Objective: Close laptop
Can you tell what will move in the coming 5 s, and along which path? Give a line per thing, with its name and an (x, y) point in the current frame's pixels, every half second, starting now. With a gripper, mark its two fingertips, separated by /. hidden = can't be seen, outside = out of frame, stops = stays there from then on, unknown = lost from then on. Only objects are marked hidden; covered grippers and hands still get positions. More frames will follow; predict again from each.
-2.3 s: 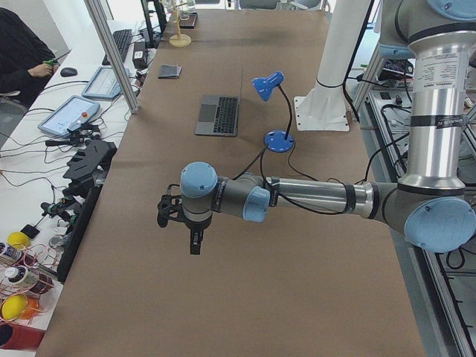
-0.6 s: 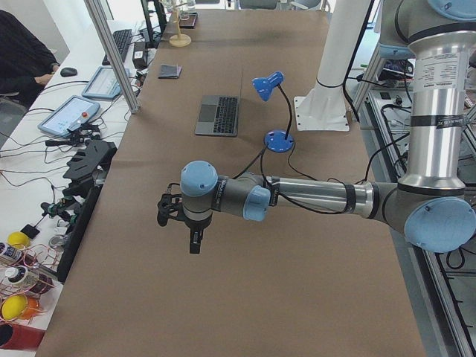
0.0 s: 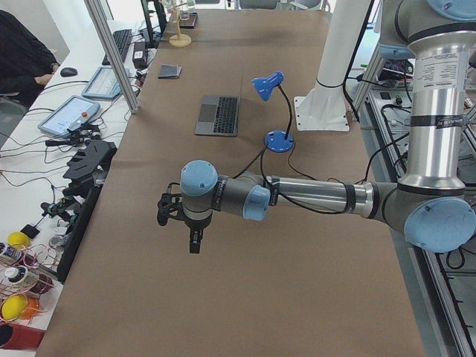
robot's left gripper: (196, 248)/(200, 222) (194, 244)/(198, 218) (184, 229)/(191, 205) (184, 192)/(188, 170) (197, 164)/(198, 145) (215, 145)/(216, 137) (232, 133)/(232, 133) (243, 127)/(243, 127) (249, 116)/(249, 116) (248, 107)/(248, 107) (249, 104)/(249, 104)
robot's right gripper: (230, 7)/(230, 2) (230, 7)/(230, 2) (227, 7)/(226, 2) (219, 12)/(218, 9) (217, 27)/(217, 25) (226, 49)/(227, 48) (243, 64)/(243, 64) (256, 63)/(256, 63) (259, 61)/(259, 61) (258, 62)/(258, 62) (254, 66)/(254, 66)

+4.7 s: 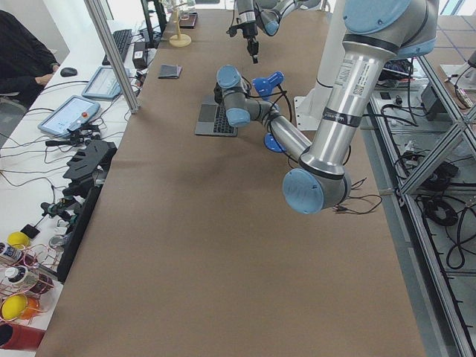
robot's left gripper: (248, 105)/(248, 105) (250, 104)/(250, 104) (249, 103)/(249, 103) (245, 103)/(245, 103) (228, 108)/(228, 108) (214, 110)/(214, 110) (207, 115)/(207, 115) (198, 121)/(198, 121) (198, 126)/(198, 126) (199, 123)/(199, 123) (191, 111)/(192, 109)
robot's right gripper: (256, 64)/(256, 64) (253, 67)/(253, 67) (247, 66)/(247, 66) (241, 71)/(241, 71) (229, 72)/(229, 72) (216, 77)/(216, 77) (207, 86)/(207, 86) (205, 91)/(205, 91) (204, 98)/(204, 98) (201, 98)/(201, 98) (192, 77)/(192, 77)

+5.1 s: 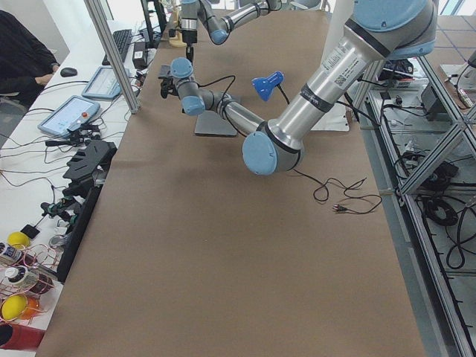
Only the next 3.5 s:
robot's left gripper: (190, 111)/(191, 107) (169, 128)/(172, 110) (157, 165)/(166, 144) (179, 221)/(187, 197) (190, 246)/(195, 220) (192, 254)/(196, 228) (195, 258)/(198, 232) (195, 259)/(198, 233)
robot's right gripper: (191, 72)/(191, 72) (189, 45)/(191, 42) (201, 21)/(200, 13) (220, 10)/(219, 3) (232, 6)/(232, 1) stops

